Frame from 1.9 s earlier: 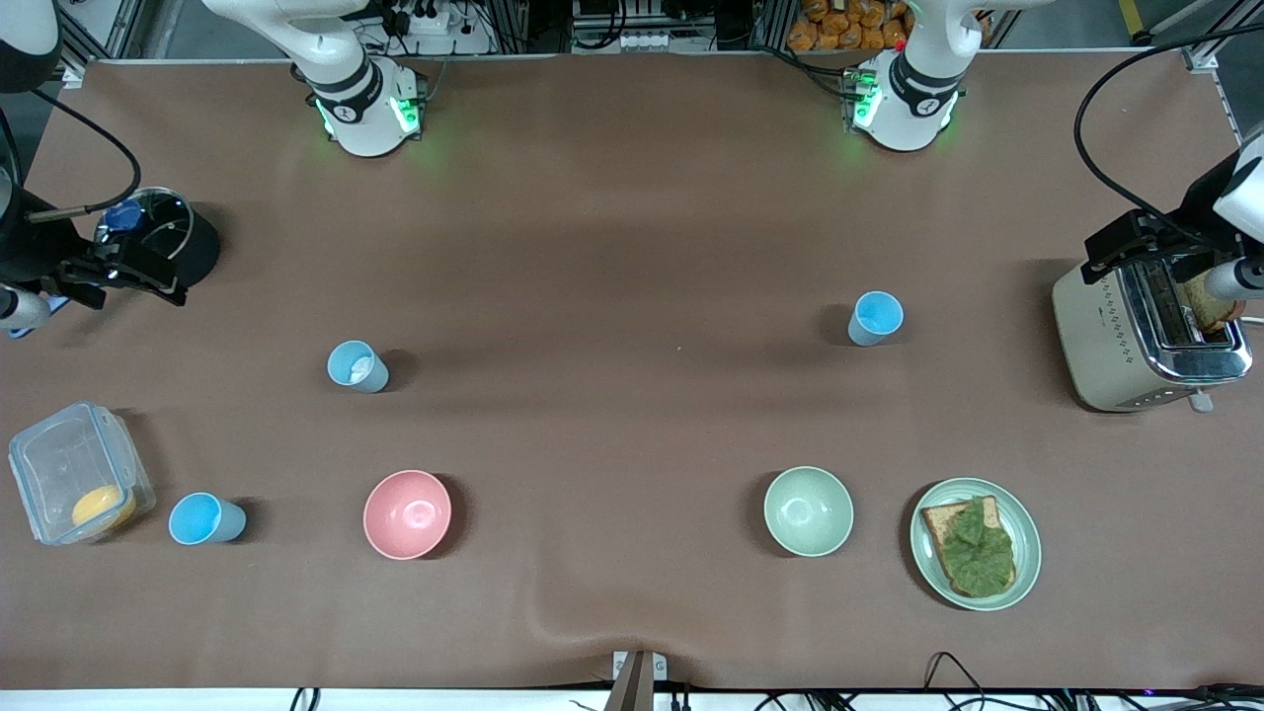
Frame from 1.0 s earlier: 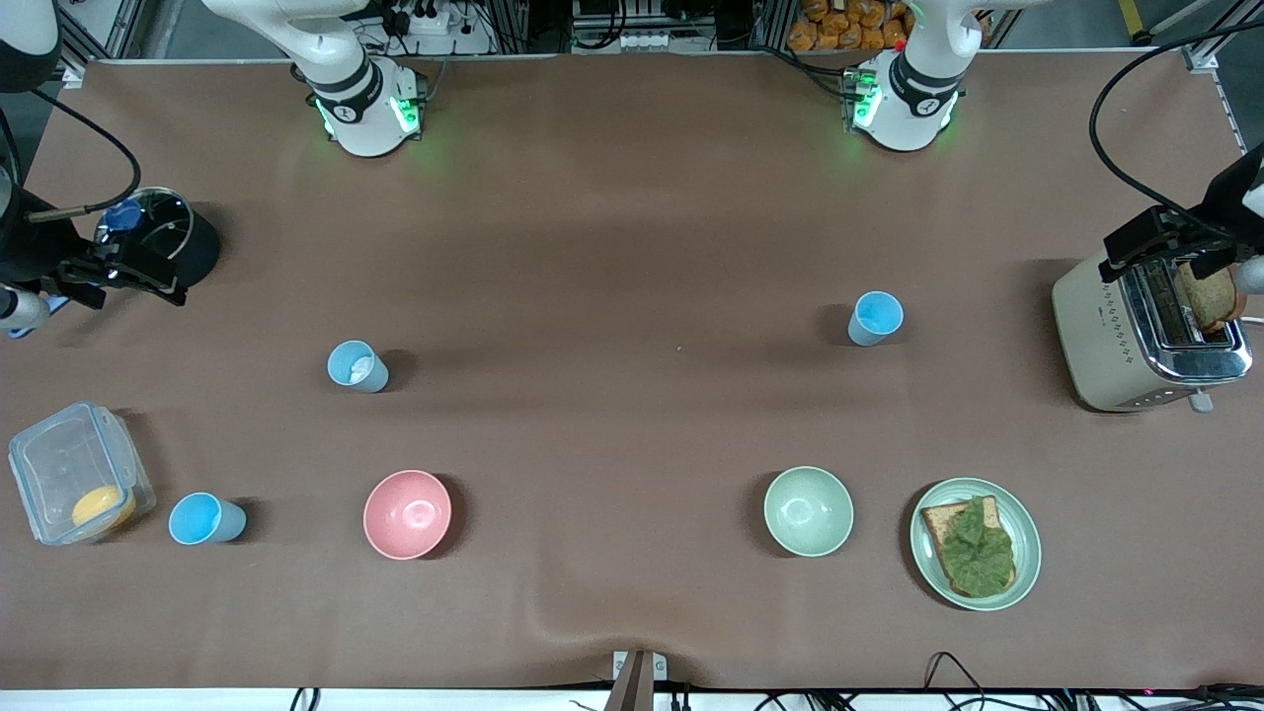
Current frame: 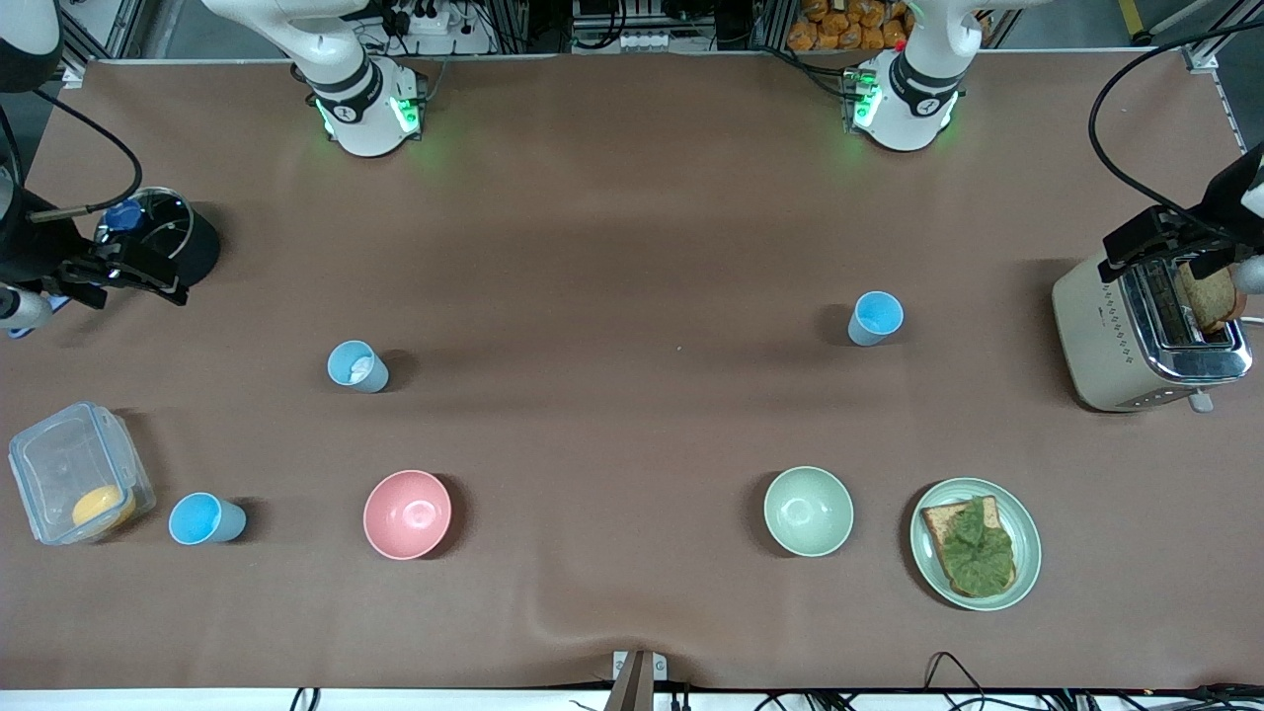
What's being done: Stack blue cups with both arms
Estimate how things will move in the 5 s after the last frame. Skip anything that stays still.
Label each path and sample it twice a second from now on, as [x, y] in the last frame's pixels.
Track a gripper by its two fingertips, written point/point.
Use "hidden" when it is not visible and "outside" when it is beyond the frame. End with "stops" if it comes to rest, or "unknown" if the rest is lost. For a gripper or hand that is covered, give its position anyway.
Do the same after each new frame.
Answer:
robot's right gripper: [107, 301]/[181, 298] [107, 301]/[182, 298] [107, 301]/[182, 298] [107, 301]/[182, 298] [107, 301]/[182, 298] [107, 301]/[182, 298] [107, 301]/[182, 298] [108, 301]/[182, 298] [151, 308]/[220, 305] [233, 357]/[293, 355] [282, 370]/[338, 361]

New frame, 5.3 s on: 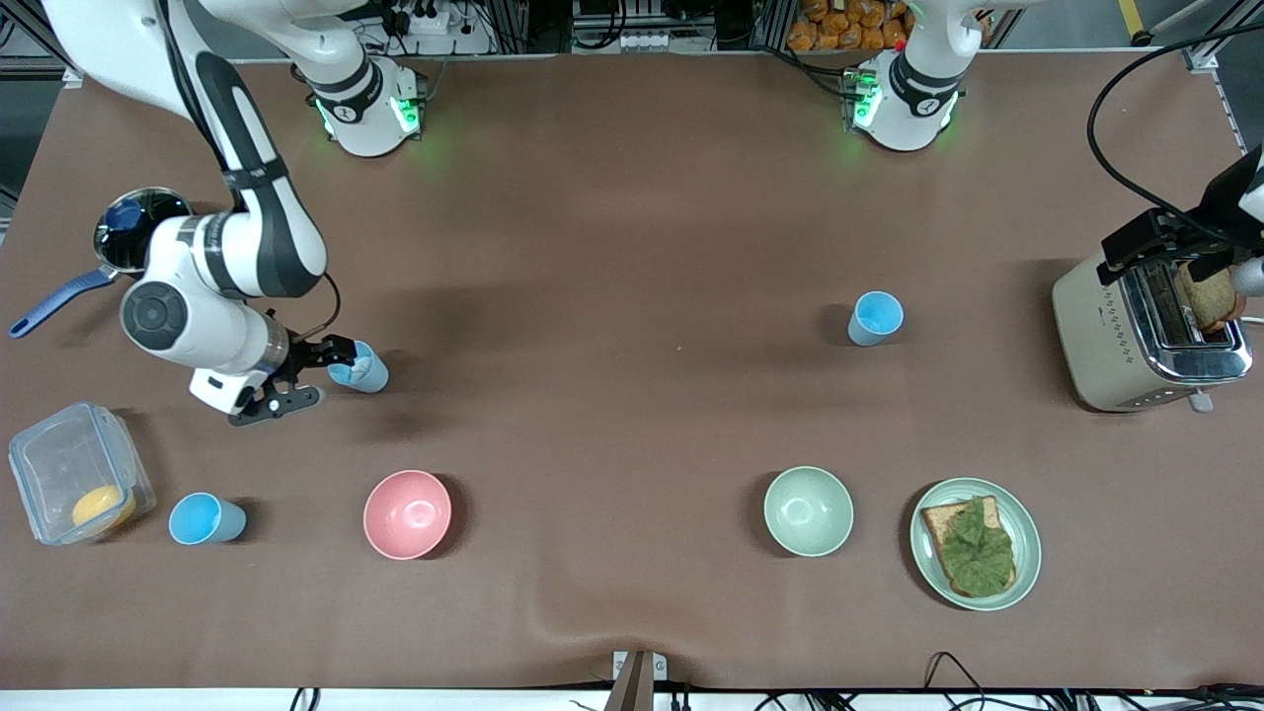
pale blue cup: [357, 365] [359, 364] [361, 364] [454, 347] [568, 326] [631, 319] [640, 324] stops
robot's left gripper: [1105, 278]/[1189, 274] [1105, 278]/[1189, 274] [1105, 278]/[1189, 274] [1106, 278]/[1190, 274] [1105, 278]/[1189, 274] [1095, 288]/[1177, 284] [1044, 311]/[1121, 310] [1005, 344]/[1078, 344] [910, 350]/[974, 354] [841, 332]/[898, 337] [828, 321]/[882, 326]
robot's right gripper: [295, 376]/[347, 360] [320, 380]/[350, 369] [343, 371]/[344, 371] [410, 360]/[412, 359] [561, 322]/[563, 321] [618, 324]/[620, 324] [608, 319]/[643, 317] [433, 319]/[497, 322] [214, 333]/[279, 330] [166, 320]/[232, 321] [111, 290]/[183, 293]

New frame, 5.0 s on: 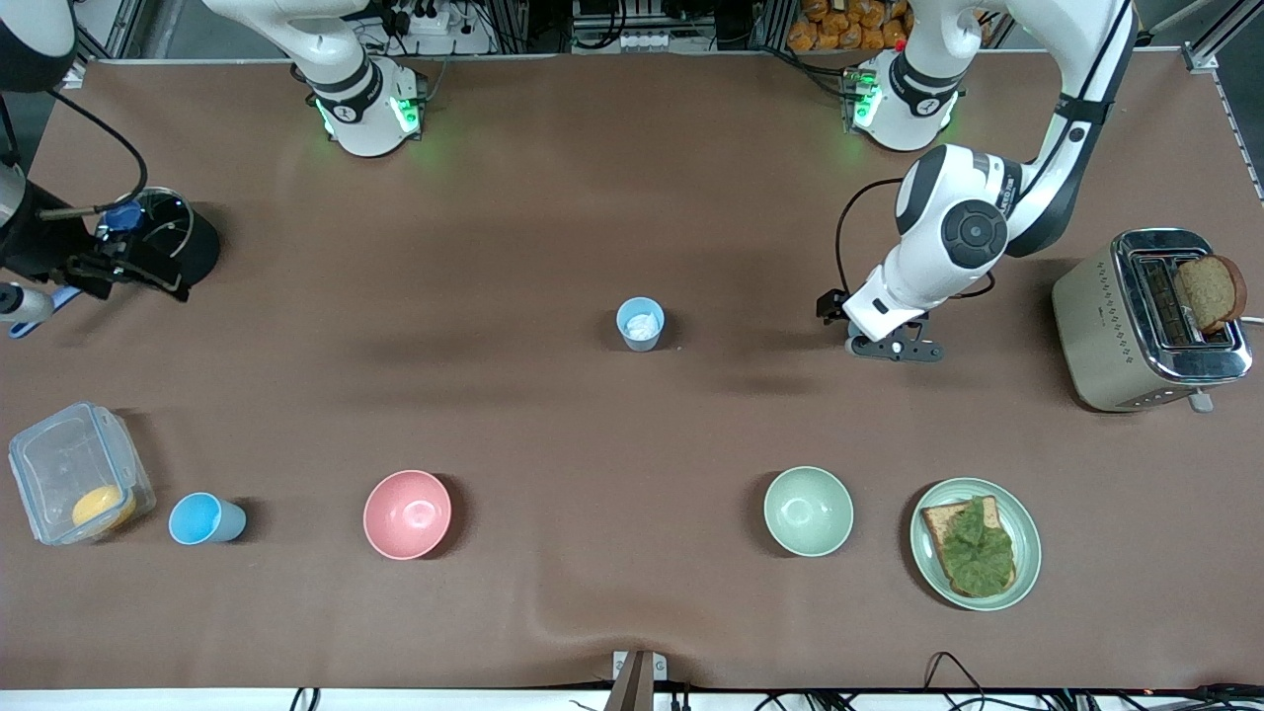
bright blue cup: [875, 318] [875, 318] [875, 318] [878, 328] [858, 332] [757, 322] [669, 302] [644, 306] stops
robot's left gripper: [828, 321]/[882, 326] [832, 323]/[871, 327] [849, 323]/[858, 324] [864, 324]/[866, 324] [842, 318]/[844, 319] [738, 301]/[740, 302] [651, 282]/[653, 283] [629, 290]/[631, 290] [622, 289]/[624, 289] [624, 291]/[626, 291] [627, 297]/[632, 297]

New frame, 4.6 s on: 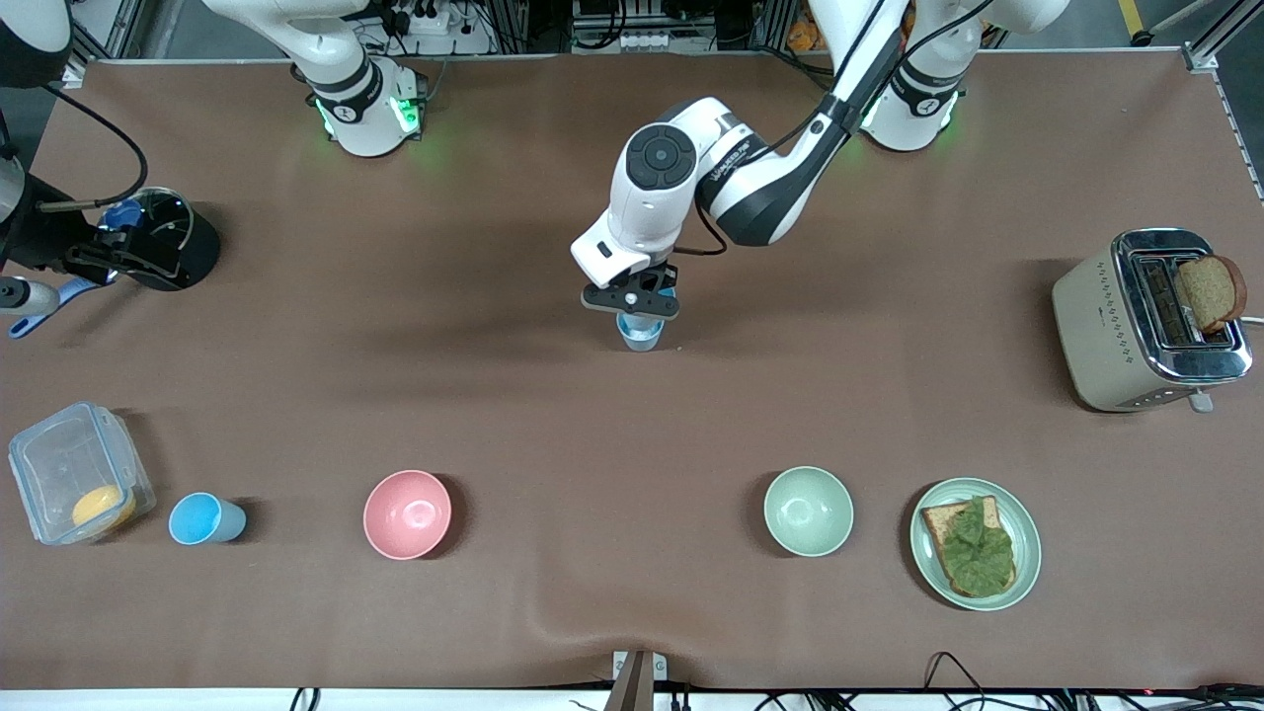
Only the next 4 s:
robot's left gripper: [624, 291]/[626, 292] [627, 297]/[632, 298] [614, 299]/[645, 303] [671, 310]/[735, 311] [851, 298]/[923, 297] [992, 253]/[1072, 253] [1043, 230]/[1125, 229] [1048, 229]/[1130, 227] [1070, 230]/[1152, 226]

